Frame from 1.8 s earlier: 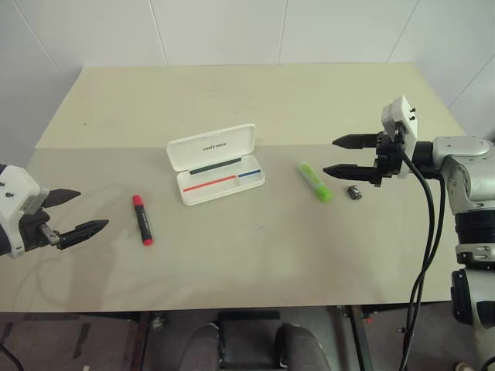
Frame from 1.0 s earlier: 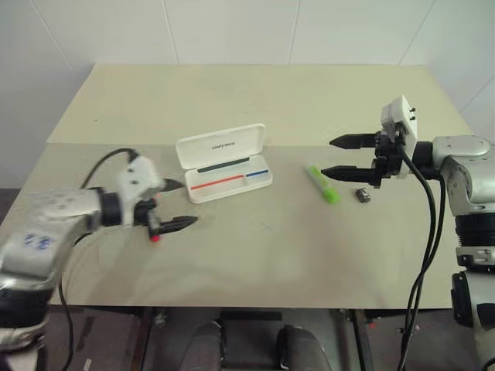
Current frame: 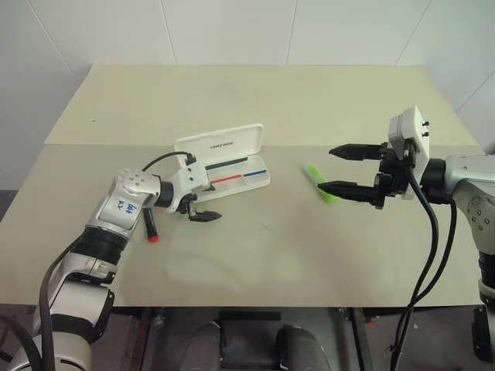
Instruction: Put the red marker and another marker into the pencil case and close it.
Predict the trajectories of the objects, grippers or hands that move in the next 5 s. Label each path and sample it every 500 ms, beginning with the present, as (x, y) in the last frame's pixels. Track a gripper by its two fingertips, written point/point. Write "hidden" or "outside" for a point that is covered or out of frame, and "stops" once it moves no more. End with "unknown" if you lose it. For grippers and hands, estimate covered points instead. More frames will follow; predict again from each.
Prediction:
white pencil case: (222, 163) (220, 164) (246, 195) (262, 209) (268, 215) (266, 214) (266, 214) (264, 214) (263, 214) (265, 214) (268, 214)
left gripper: (216, 189)/(222, 216) (214, 193)/(217, 199) (231, 224)/(232, 230) (245, 237)/(244, 246) (256, 240)/(255, 261) (254, 232)/(255, 271) (219, 213)/(229, 253) (156, 210)/(181, 232) (92, 206)/(133, 212) (119, 207)/(159, 208) (134, 208)/(164, 210)
right gripper: (328, 152)/(317, 185) (332, 146)/(319, 179) (336, 142)/(322, 175) (336, 145)/(323, 178) (336, 147)/(323, 180) (336, 147)/(324, 179) (335, 147)/(324, 179) (325, 139)/(320, 174) (315, 131)/(316, 168) (307, 124)/(309, 161) (308, 117)/(308, 154)

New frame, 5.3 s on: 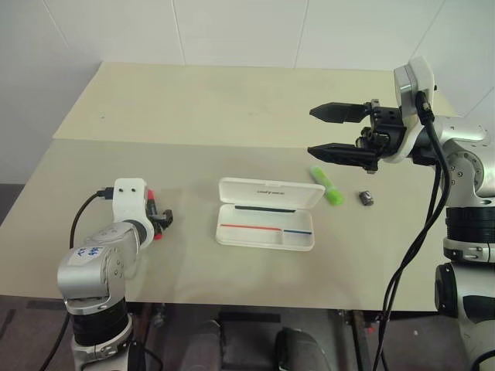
white pencil case: (269, 214) (267, 214) (262, 214) (264, 213) (264, 211) (266, 214) (265, 214) (266, 214) (261, 214) stops
red and black marker: (153, 214) (169, 224) (198, 244) (242, 223) (261, 216) (260, 213) (258, 218) (258, 215) (255, 215) stops
green highlighter: (326, 185) (324, 185) (319, 183) (322, 183) (322, 182) (323, 182) (321, 183) (323, 184) (319, 182) (319, 182) (305, 165)
left gripper: (144, 209)/(168, 211) (167, 219)/(175, 225) (202, 237)/(203, 251) (241, 218)/(242, 229) (261, 213)/(261, 221) (265, 201)/(265, 237) (258, 218)/(261, 257) (227, 114)/(247, 149) (243, 138)/(260, 173) (242, 138)/(260, 173) (219, 147)/(232, 185)
right gripper: (309, 113)/(307, 150) (311, 122)/(310, 160) (320, 147)/(320, 187) (326, 168)/(323, 210) (323, 188)/(315, 226) (322, 186)/(313, 224) (356, 184)/(339, 210) (350, 177)/(329, 195) (339, 182)/(320, 193) (333, 184)/(321, 191) (320, 170)/(310, 181)

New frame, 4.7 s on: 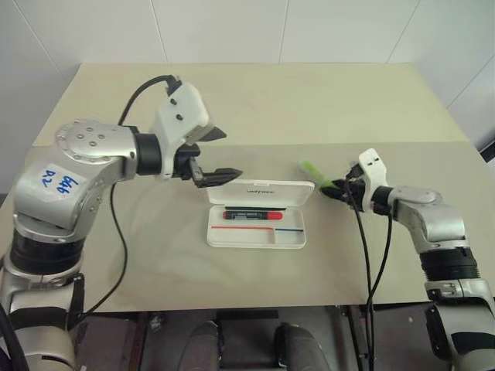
green highlighter: (318, 179) (296, 156) (271, 197) (248, 230) (239, 236) (246, 235) (246, 235) (241, 235) stops
small dark eraser: hidden (354, 192) (353, 192) hidden hidden (357, 193) (357, 193) (351, 190) (349, 189) (316, 209) (289, 225)
left gripper: (227, 136)/(243, 172) (213, 154)/(225, 193) (196, 195)/(203, 232) (190, 219)/(193, 257) (189, 220)/(193, 258) (203, 209)/(207, 252) (265, 125)/(276, 162) (285, 141)/(294, 176) (279, 143)/(287, 178) (256, 158)/(257, 195) (239, 173)/(235, 212)
right gripper: (330, 182)/(319, 189) (314, 162)/(303, 176) (288, 196)/(283, 213) (261, 224)/(260, 241) (251, 226)/(253, 245) (287, 226)/(294, 263) (365, 177)/(343, 196) (372, 184)/(344, 192) (358, 186)/(344, 192) (318, 206)/(311, 214) (288, 221)/(285, 231)

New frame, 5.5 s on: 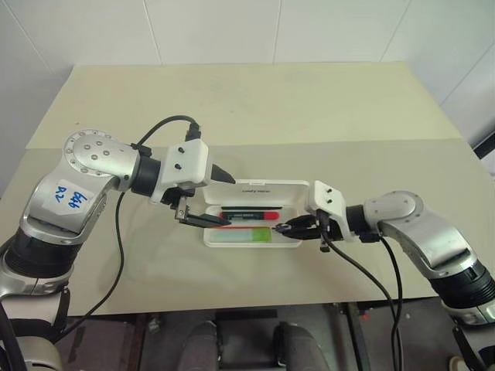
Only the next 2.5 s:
white pencil case: (255, 213) (257, 213) (258, 213) (258, 216) (259, 222) (255, 226)
left gripper: (236, 182)/(232, 223) (233, 171)/(230, 212) (229, 148)/(229, 176) (232, 162)/(233, 172) (242, 206)/(240, 209) (213, 200)/(212, 203)
right gripper: (282, 224)/(280, 233) (291, 216)/(290, 242) (315, 188)/(313, 228) (331, 163)/(325, 206) (328, 166)/(319, 207) (333, 163)/(322, 198)

